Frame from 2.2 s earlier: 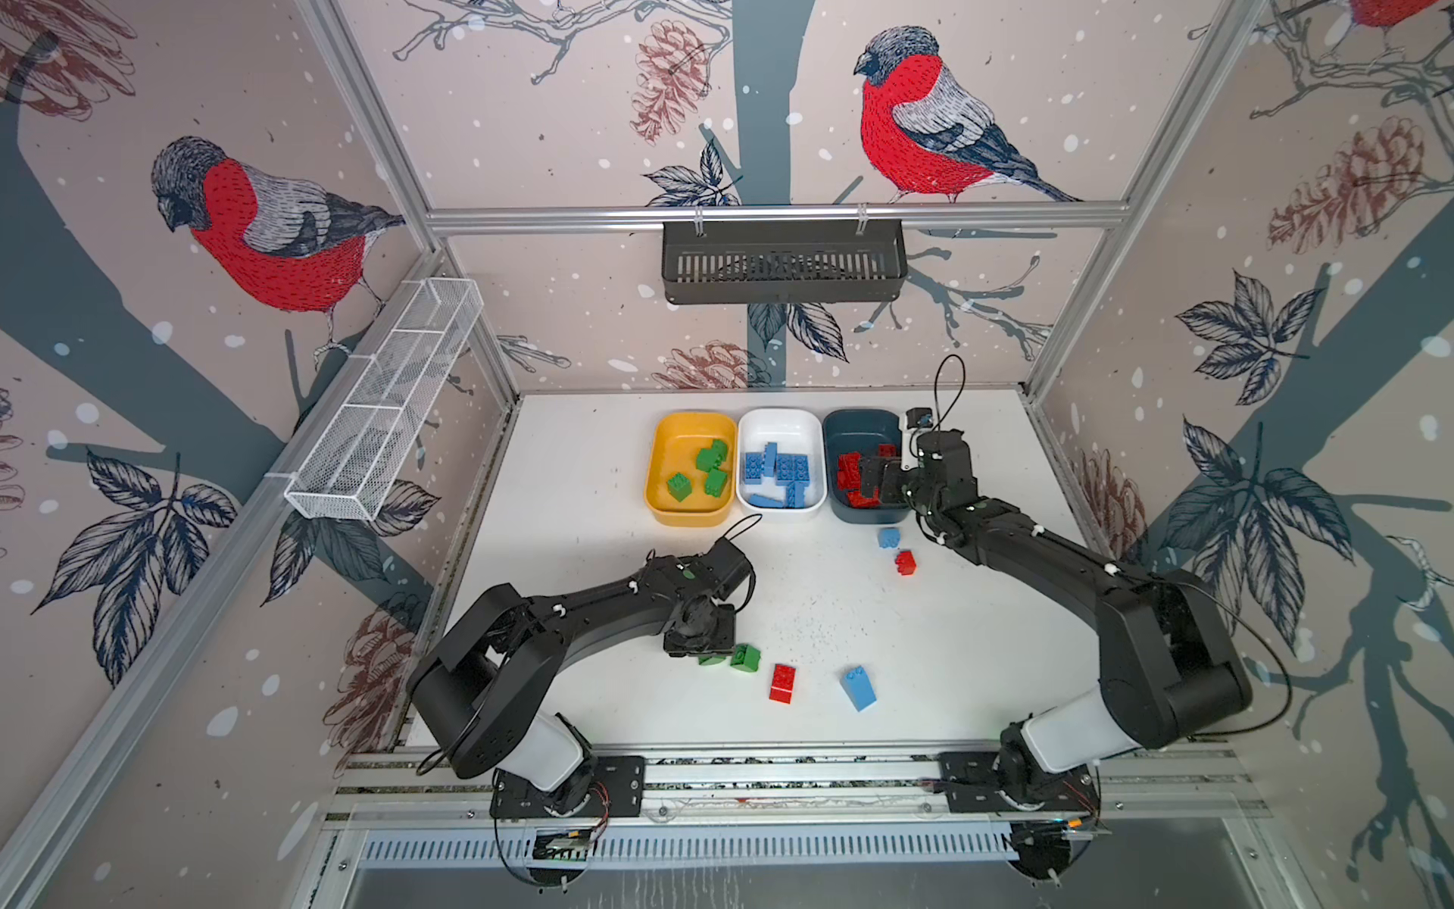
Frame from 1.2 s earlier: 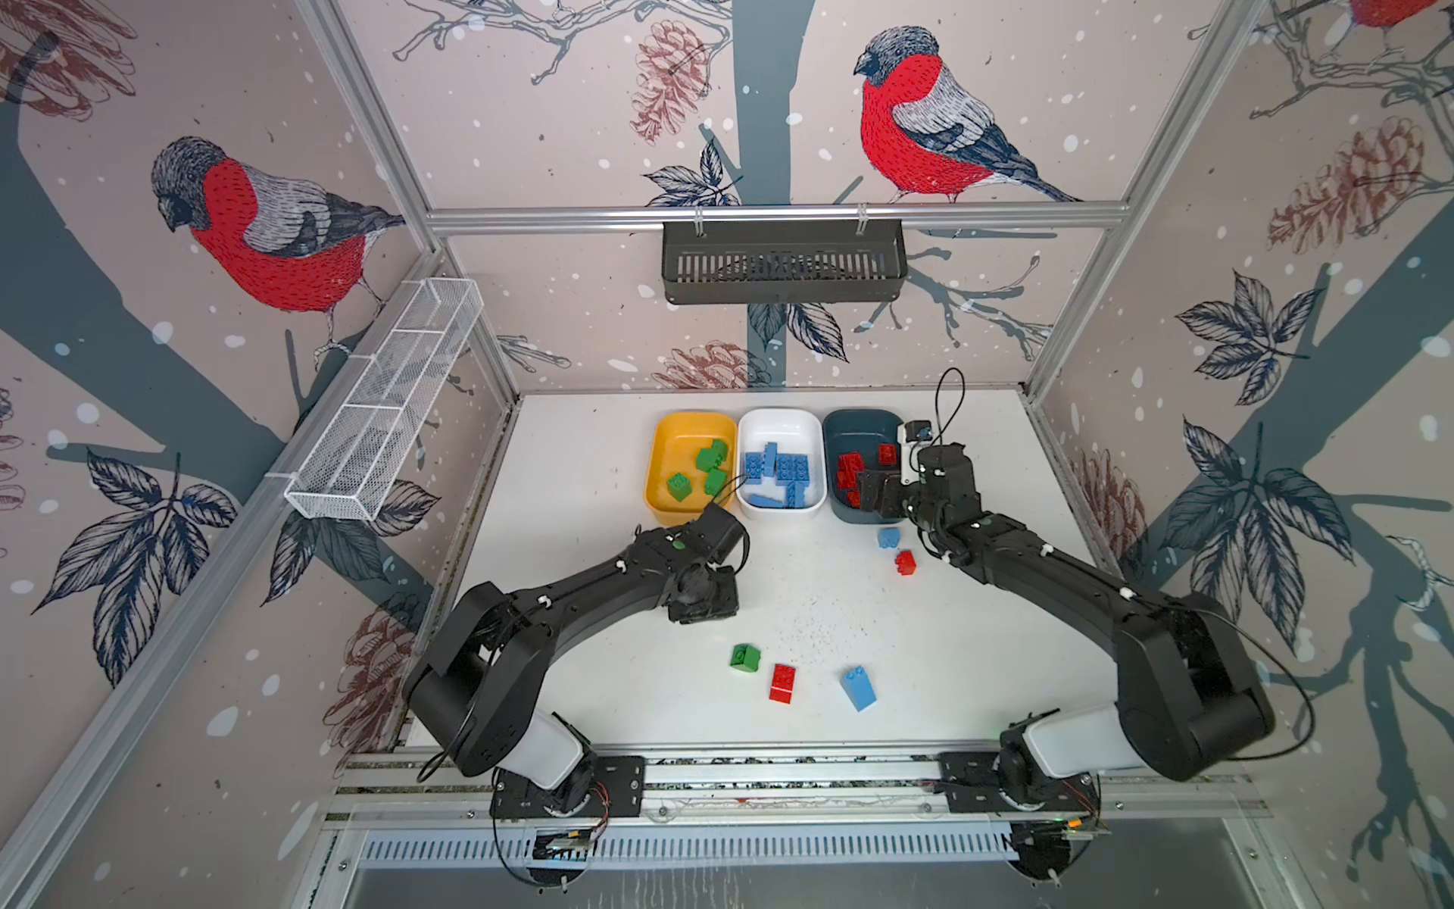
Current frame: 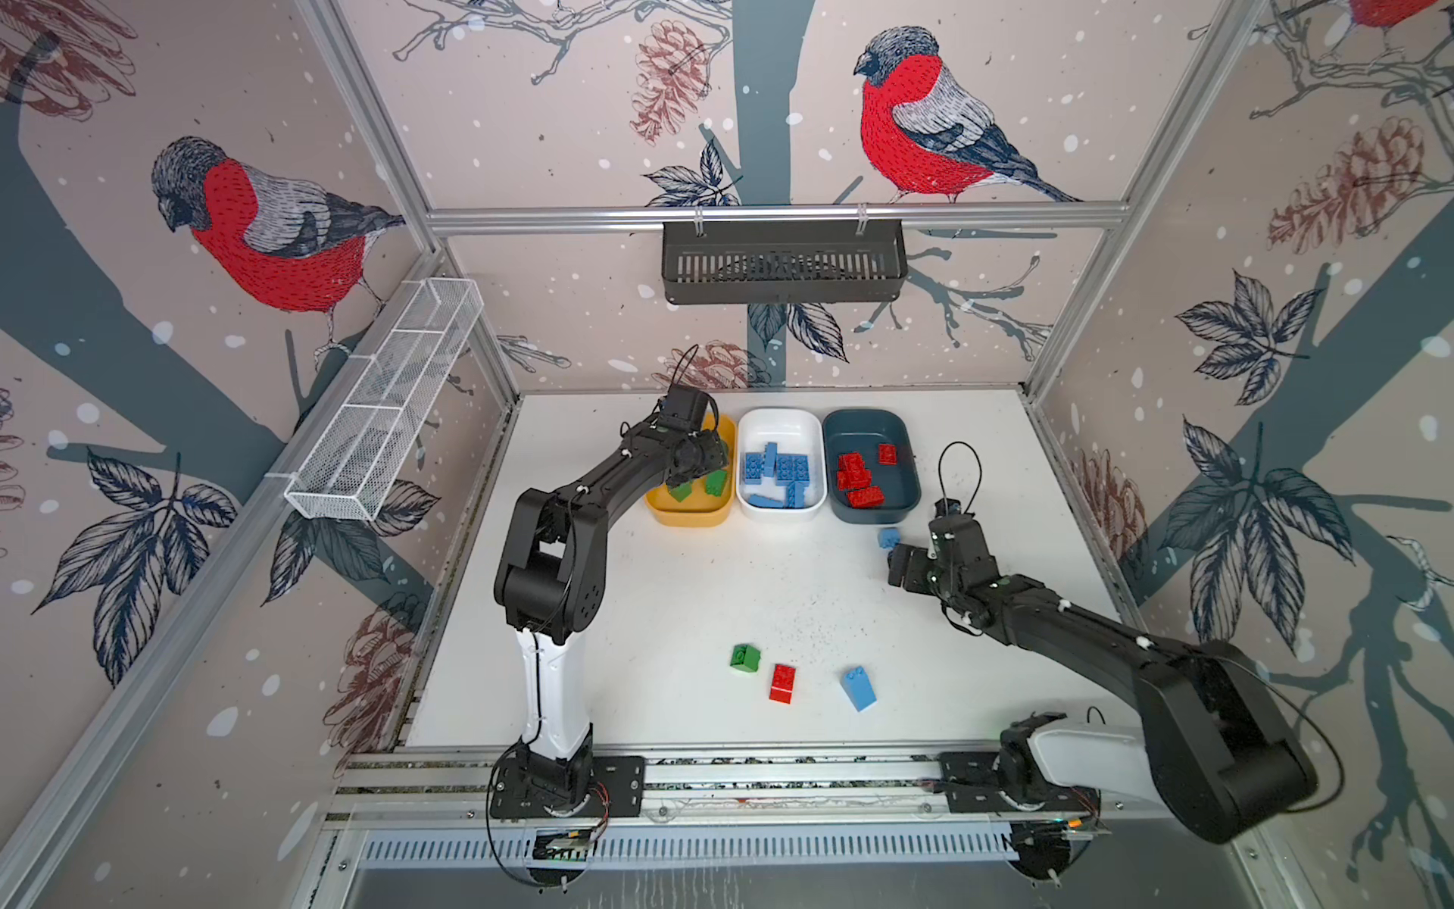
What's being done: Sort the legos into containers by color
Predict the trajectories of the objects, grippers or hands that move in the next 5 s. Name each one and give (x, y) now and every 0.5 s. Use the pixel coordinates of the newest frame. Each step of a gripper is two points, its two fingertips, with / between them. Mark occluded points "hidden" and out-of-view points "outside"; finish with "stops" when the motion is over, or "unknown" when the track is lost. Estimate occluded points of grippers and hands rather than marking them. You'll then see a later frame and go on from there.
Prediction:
left gripper: (693, 477)/(725, 464) (710, 485)/(739, 469) (743, 495)/(761, 479) (779, 543)/(802, 532) (803, 615)/(828, 587) (827, 683)/(855, 650) (847, 715)/(866, 686) (859, 706)/(867, 678) (842, 654)/(852, 631) (808, 548)/(820, 529) (791, 486)/(807, 472)
right gripper: (895, 552)/(893, 577) (897, 553)/(897, 578) (897, 550)/(895, 575) (893, 504)/(891, 529) (887, 468)/(883, 494) (895, 462)/(889, 493) (919, 476)/(915, 511) (928, 484)/(923, 521) (929, 488)/(925, 525) (924, 513)/(920, 546) (902, 528)/(901, 559)

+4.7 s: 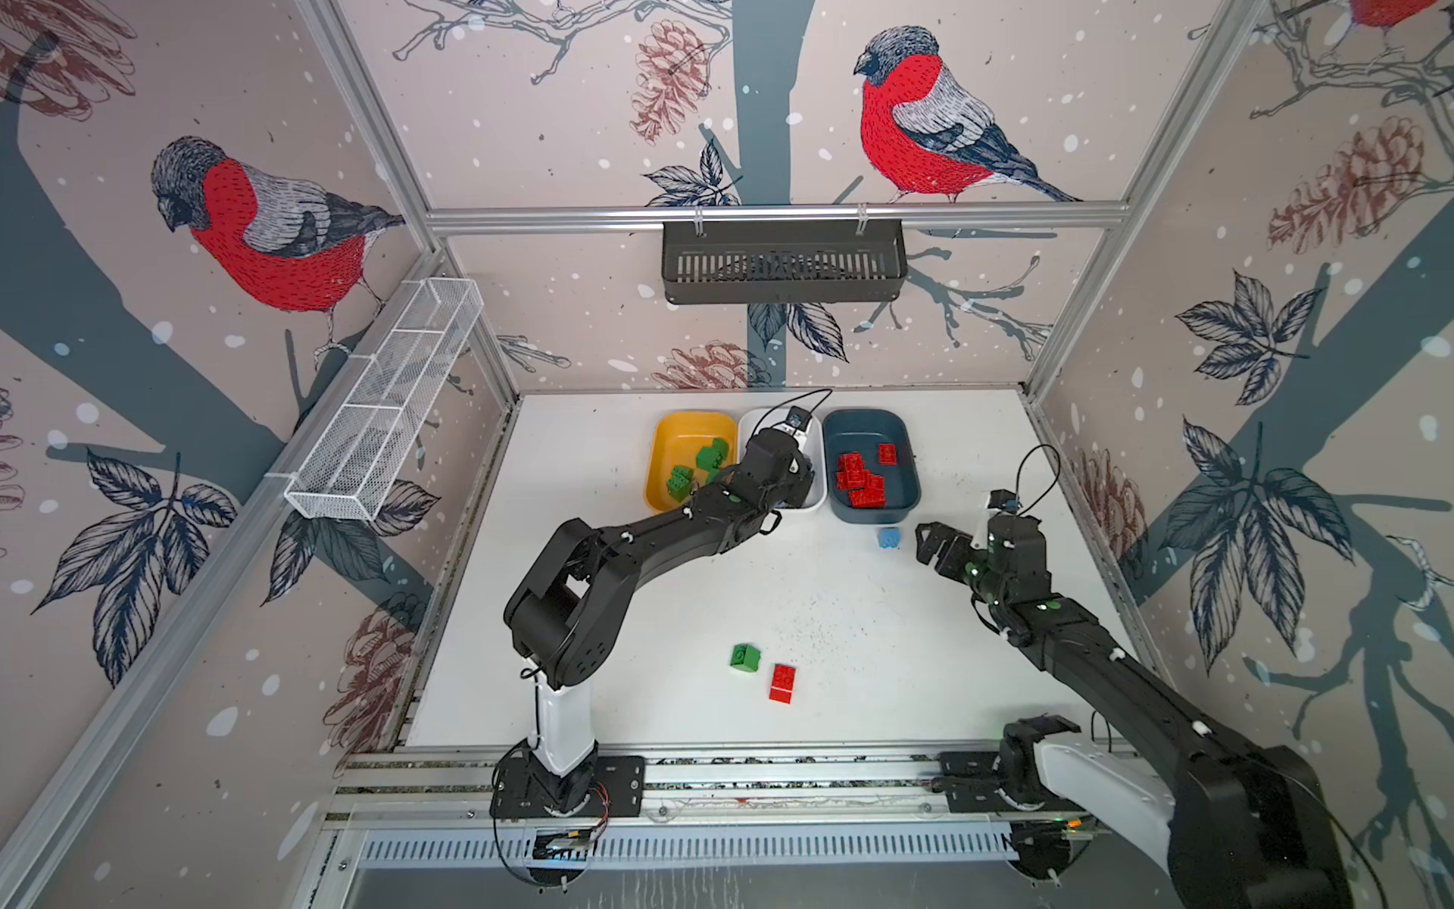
small blue lego brick: (888, 536) hidden hidden hidden hidden hidden hidden hidden hidden (763, 486) (763, 486)
left gripper: (793, 498)/(804, 479) (789, 479)/(808, 466) (774, 469)/(796, 458) (754, 479)/(775, 468) (744, 487)/(765, 476) (738, 494)/(759, 483) (736, 523)/(758, 512) (740, 576)/(758, 558) (742, 635)/(759, 613) (740, 666)/(760, 648) (743, 667)/(764, 651)
right gripper: (920, 527)/(918, 559) (890, 529)/(889, 559) (877, 529)/(877, 557) (873, 537)/(875, 566) (866, 534)/(868, 562) (860, 532)/(862, 559) (846, 534)/(849, 563) (804, 500)/(807, 529) (771, 467)/(773, 496) (769, 467)/(772, 499) (781, 476)/(783, 508)

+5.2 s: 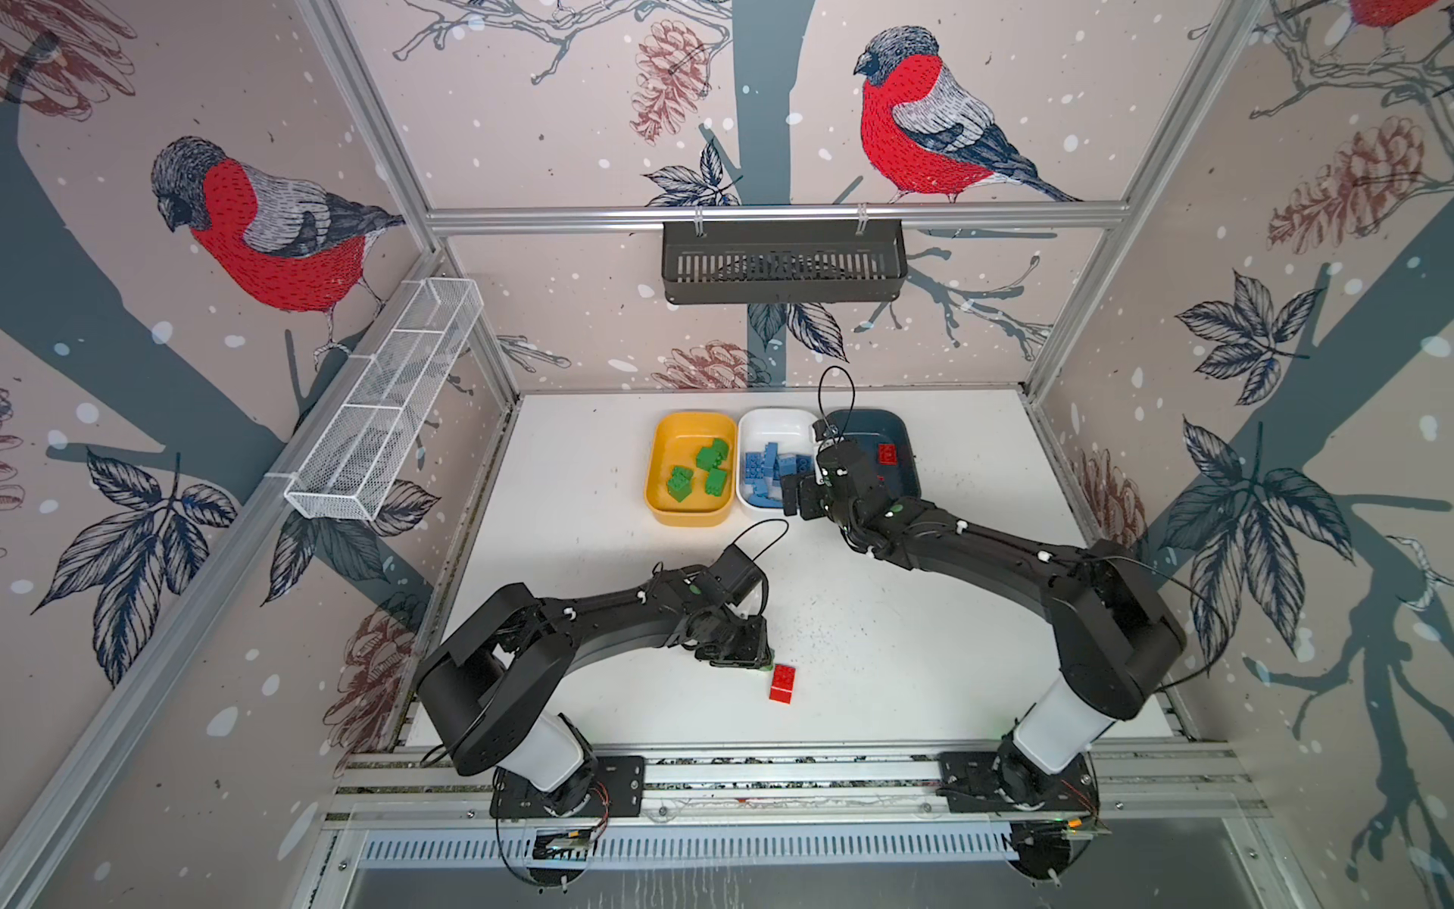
chunky green lego brick: (752, 657) (756, 599) hidden hidden (672, 493) stops
left gripper: (745, 666)/(766, 650) (747, 612)/(764, 592) (718, 520)/(736, 502) (690, 477)/(716, 461) (681, 473)/(715, 456) (680, 484)/(712, 460) (678, 488)/(709, 463) (667, 490)/(697, 465) (630, 497)/(653, 472) (607, 506)/(631, 485) (587, 517)/(613, 499)
right gripper: (786, 479)/(788, 511) (806, 506)/(810, 539) (806, 547)/(817, 582) (781, 610)/(805, 645) (770, 666)/(799, 695) (763, 673)/(787, 701) (766, 677)/(789, 702) (786, 640)/(804, 665) (852, 500)/(856, 528) (858, 459)/(860, 485) (859, 437)/(861, 463)

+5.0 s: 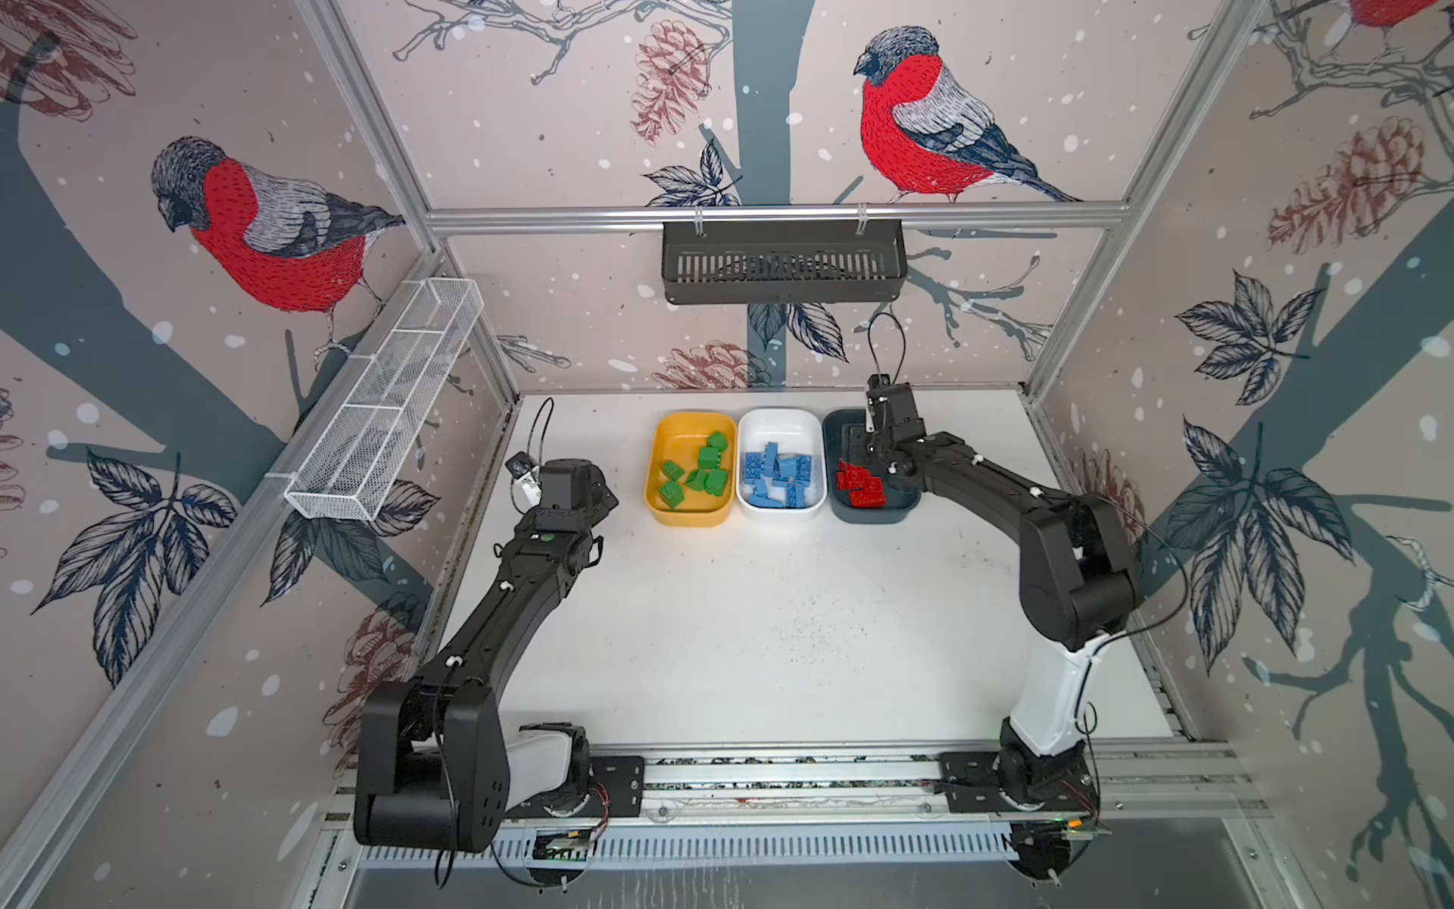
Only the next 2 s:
left gripper: (588, 516)/(613, 498) (567, 529)/(602, 514) (541, 542)/(598, 525) (529, 535)/(600, 515) (538, 527)/(604, 509)
right gripper: (854, 434)/(857, 459) (930, 484)/(923, 514) (968, 517)/(970, 542) (959, 512)/(996, 525) (959, 502)/(1004, 509)

